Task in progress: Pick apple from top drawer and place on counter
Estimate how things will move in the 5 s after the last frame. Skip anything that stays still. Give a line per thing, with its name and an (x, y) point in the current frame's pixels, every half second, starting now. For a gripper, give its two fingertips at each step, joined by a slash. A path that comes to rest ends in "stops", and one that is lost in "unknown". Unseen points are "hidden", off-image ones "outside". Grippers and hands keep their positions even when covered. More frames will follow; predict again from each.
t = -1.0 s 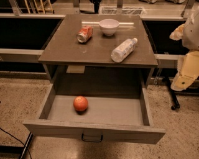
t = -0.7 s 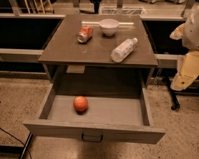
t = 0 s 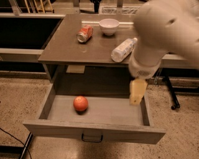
red apple: (81, 104) (81, 104) (81, 104) (81, 104) (81, 104) (81, 104) (81, 104) (81, 105) (81, 102) (86, 94) (89, 85)
robot gripper: (134, 104)/(133, 64) (127, 117)/(125, 78) (124, 116)/(122, 79) (110, 116)/(109, 82) (95, 115)/(95, 86) (85, 114)/(85, 89) (83, 114)/(83, 94) (80, 113)/(81, 98) (79, 111)/(80, 97) (84, 103)/(84, 88) (88, 95)/(87, 79)

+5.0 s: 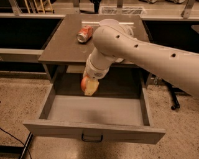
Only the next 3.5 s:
red apple: (89, 85) (85, 73) (81, 55) (77, 47) (77, 44) (78, 44) (76, 46) (74, 48)
robot gripper: (88, 95)/(87, 79) (83, 83)/(82, 67) (79, 65)/(78, 49) (75, 55)/(76, 41) (74, 52)/(76, 38) (75, 52)/(77, 38) (75, 54)/(77, 35) (75, 56)/(77, 32)

